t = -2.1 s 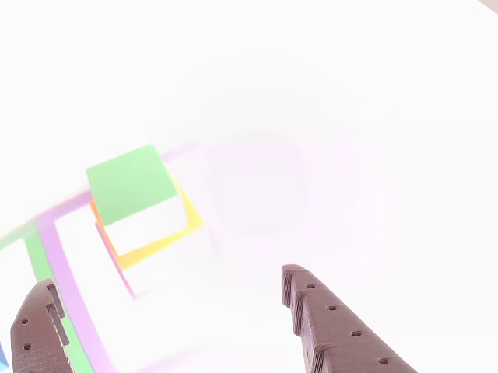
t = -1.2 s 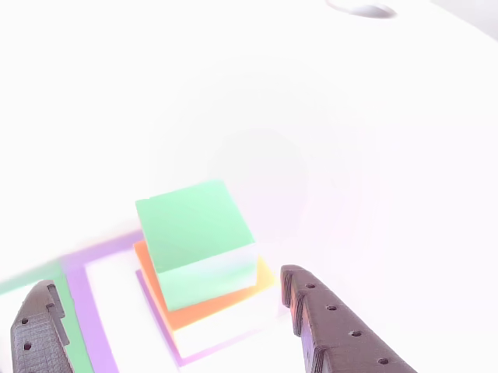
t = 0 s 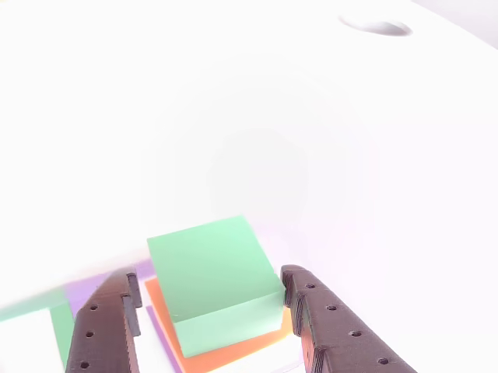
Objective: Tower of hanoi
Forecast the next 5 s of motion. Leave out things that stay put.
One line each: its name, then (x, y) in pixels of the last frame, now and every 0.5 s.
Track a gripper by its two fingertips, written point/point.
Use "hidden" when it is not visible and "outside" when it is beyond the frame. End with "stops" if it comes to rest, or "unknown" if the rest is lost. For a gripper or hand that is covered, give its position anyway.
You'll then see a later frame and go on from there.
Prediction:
green cube: (216, 285) (225, 280) (227, 278) (227, 278) (227, 278) (227, 278) (227, 278) (227, 278) (227, 278) (227, 278) (225, 269)
small blue cube: hidden hidden hidden hidden (317, 273) (369, 300) hidden hidden hidden hidden hidden
orange block: (227, 329) (238, 331) (269, 352) (326, 290) (412, 265) (479, 325) hidden hidden hidden hidden hidden
robot gripper: (131, 270)/(289, 267) (161, 267)/(289, 267) (165, 267)/(289, 267) (165, 267)/(289, 267) (165, 267)/(289, 267) (165, 267)/(289, 267) (165, 267)/(289, 267) (165, 267)/(289, 267) (165, 267)/(289, 267) (165, 267)/(289, 267) (105, 272)/(289, 267)

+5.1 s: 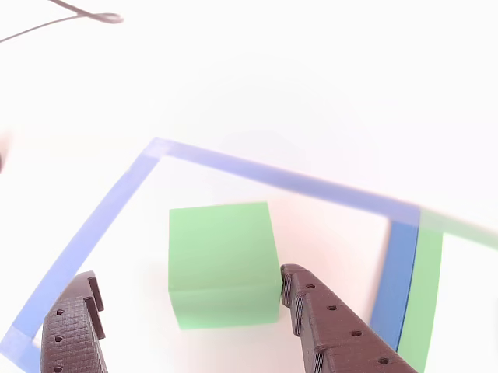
green cube: (224, 267) (206, 326) (140, 221) (86, 219) (32, 217) (0, 215) hidden hidden hidden hidden hidden
small blue cube: hidden hidden (318, 264) (261, 244) (205, 223) (171, 227) (174, 267) (173, 289) (193, 294) (222, 285) (240, 283)
orange block: hidden hidden (476, 267) (450, 224) (424, 181) (419, 167) (446, 198) (476, 210) (496, 214) (496, 210) hidden
robot gripper: (90, 273)/(289, 267) (149, 268)/(289, 267) (244, 271)/(289, 267) (167, 275)/(289, 267) (90, 280)/(289, 267) (40, 283)/(289, 267) (30, 286)/(289, 267) (30, 286)/(289, 267) (40, 282)/(289, 267) (97, 272)/(289, 267) (179, 268)/(291, 267)

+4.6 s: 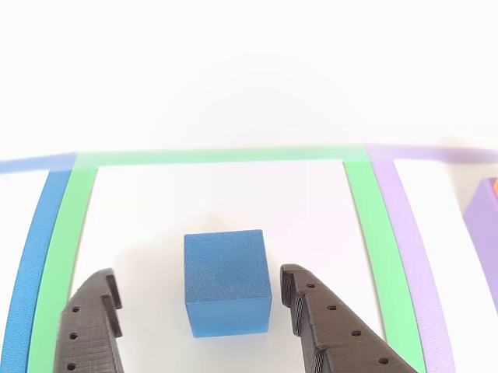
green cube: hidden hidden (0, 268) (80, 211) (161, 154) (215, 154) (231, 234) (235, 303) (241, 322) (246, 329) (245, 328)
small blue cube: (228, 283) (244, 283) stops
orange block: (496, 210) hidden (496, 253) (480, 230) (462, 207) (482, 223) hidden hidden hidden hidden hidden
robot gripper: (108, 270)/(289, 267) (197, 267)/(291, 267) (197, 267)/(291, 267) (197, 267)/(291, 267) (197, 267)/(291, 267) (197, 267)/(291, 267) (197, 267)/(291, 267) (197, 267)/(291, 267) (197, 267)/(291, 267) (197, 267)/(291, 267) (185, 267)/(290, 267)

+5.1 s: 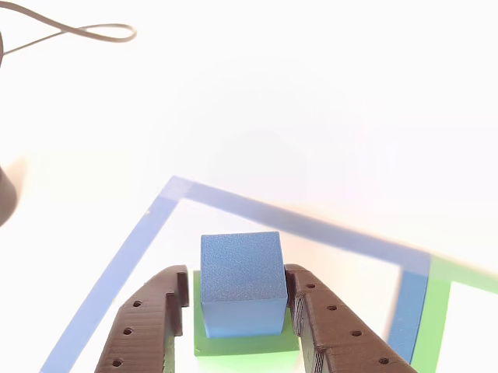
green cube: (245, 327) (244, 354) (188, 296) (131, 239) (60, 255) (3, 268) hidden hidden hidden hidden hidden
small blue cube: (244, 284) (243, 319) (183, 275) (123, 232) (55, 253) (0, 270) hidden hidden hidden hidden hidden
orange block: hidden hidden hidden (435, 244) (323, 193) (220, 160) (157, 205) (135, 255) (115, 266) (122, 271) (166, 288)
robot gripper: (182, 267)/(290, 267) (110, 271)/(289, 267) (177, 271)/(289, 267) (244, 271)/(289, 267) (243, 271)/(289, 267) (212, 273)/(289, 267) (62, 283)/(289, 267) (14, 291)/(289, 267) (4, 294)/(289, 267) stops

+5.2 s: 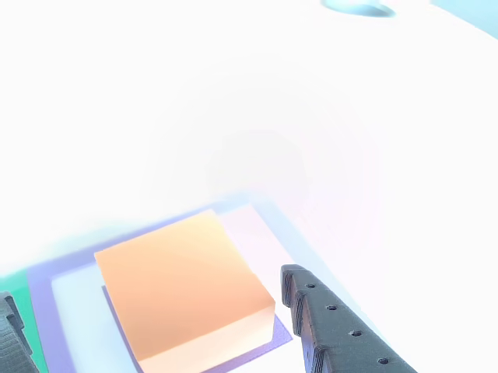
green cube: hidden hidden hidden hidden hidden (49, 242) (78, 194) (5, 239) hidden hidden hidden
small blue cube: hidden hidden hidden hidden hidden (38, 238) (68, 188) (0, 234) hidden hidden hidden
orange block: (187, 295) (200, 289) (210, 281) (212, 276) (212, 276) (212, 276) (212, 276) (212, 276) (212, 276) (212, 276) (208, 281)
robot gripper: (6, 293)/(289, 267) (81, 278)/(289, 267) (129, 269)/(289, 267) (135, 268)/(289, 267) (135, 268)/(289, 267) (135, 268)/(289, 267) (135, 268)/(289, 267) (135, 268)/(289, 267) (135, 268)/(289, 267) (135, 268)/(289, 267) (118, 270)/(289, 267)

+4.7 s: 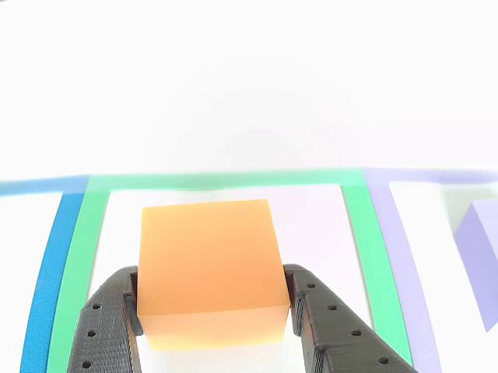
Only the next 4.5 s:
green cube: hidden hidden hidden hidden (77, 195) (155, 128) (198, 95) (180, 163) (185, 253) (195, 290)
small blue cube: hidden hidden hidden hidden (64, 188) (149, 121) (195, 87) (173, 147) (176, 226) (188, 256)
orange block: (212, 276) (206, 284) (209, 280) (229, 257) (258, 208) (305, 156) (347, 144) (383, 223) (445, 325) (486, 365)
robot gripper: (135, 268)/(289, 267) (107, 271)/(289, 267) (116, 272)/(289, 267) (179, 271)/(289, 267) (237, 270)/(289, 267) (244, 271)/(289, 267) (227, 269)/(289, 267) (115, 271)/(289, 267) (66, 277)/(289, 267) (66, 277)/(289, 267)

